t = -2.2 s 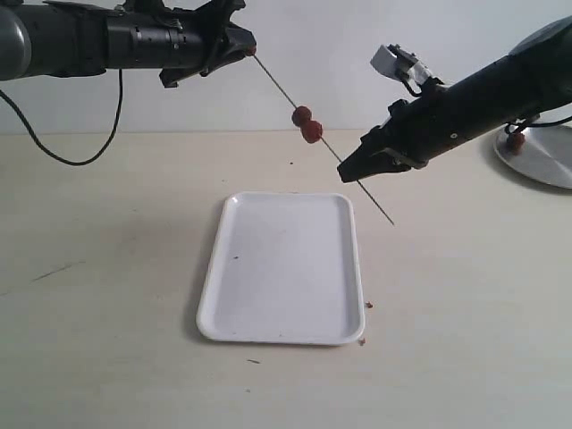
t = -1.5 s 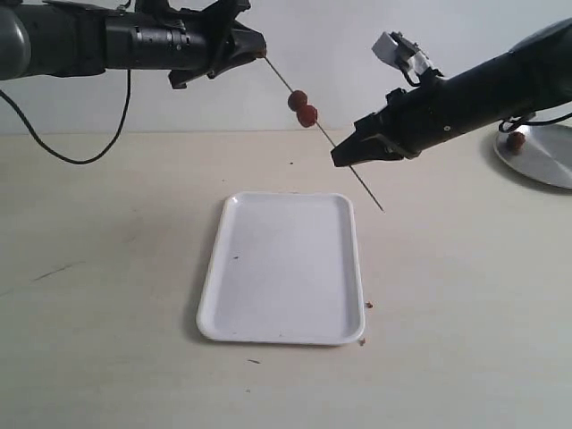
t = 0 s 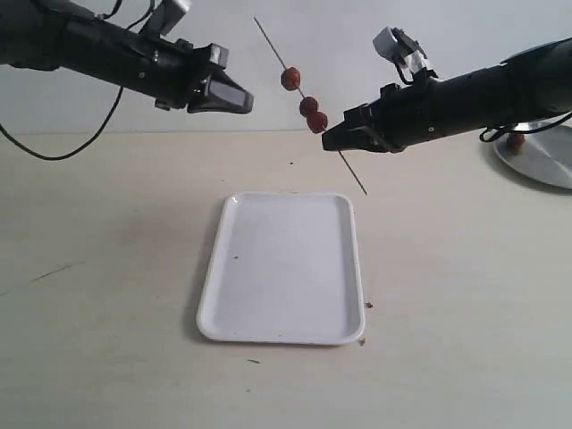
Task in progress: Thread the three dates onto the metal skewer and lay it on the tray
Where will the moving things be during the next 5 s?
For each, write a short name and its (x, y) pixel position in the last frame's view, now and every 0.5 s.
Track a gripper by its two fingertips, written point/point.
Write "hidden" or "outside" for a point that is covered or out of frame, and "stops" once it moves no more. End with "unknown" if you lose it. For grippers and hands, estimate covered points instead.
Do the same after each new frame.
thin metal skewer: (310, 105) (301, 159) (292, 212) (284, 247) (281, 266) (284, 278) (280, 283) stops
red date: (290, 79) (290, 131) (290, 183) (286, 211) (280, 221) stops
red date: (308, 107) hidden hidden hidden hidden hidden (276, 248) stops
red date: (317, 122) hidden hidden hidden hidden (278, 263) stops
robot's left gripper: (253, 106)/(255, 105) (152, 96)/(153, 96) (109, 78)/(110, 78) (113, 79)/(113, 79) (121, 82)/(122, 82) (129, 84)/(130, 84) (125, 68)/(126, 68) outside outside outside outside
robot's right gripper: (323, 142)/(324, 142) (289, 201)/(290, 201) (290, 255)/(292, 256) (266, 276)/(268, 276) (262, 295)/(276, 301) (270, 287)/(301, 299) (300, 190)/(322, 191) (467, 91)/(467, 90) (548, 54)/(549, 53) (541, 62)/(542, 62) (540, 63)/(541, 63)

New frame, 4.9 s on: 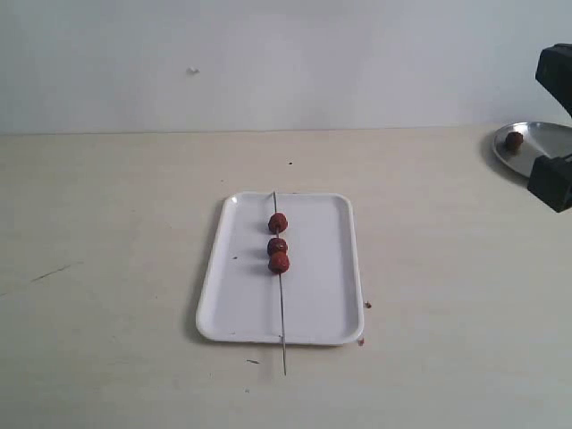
robot's right gripper: (540, 63)/(541, 63) (540, 63)/(541, 63) (540, 63)/(541, 63) (540, 64)/(541, 63) (540, 64)/(541, 63) (540, 64)/(541, 63) outside outside outside outside outside

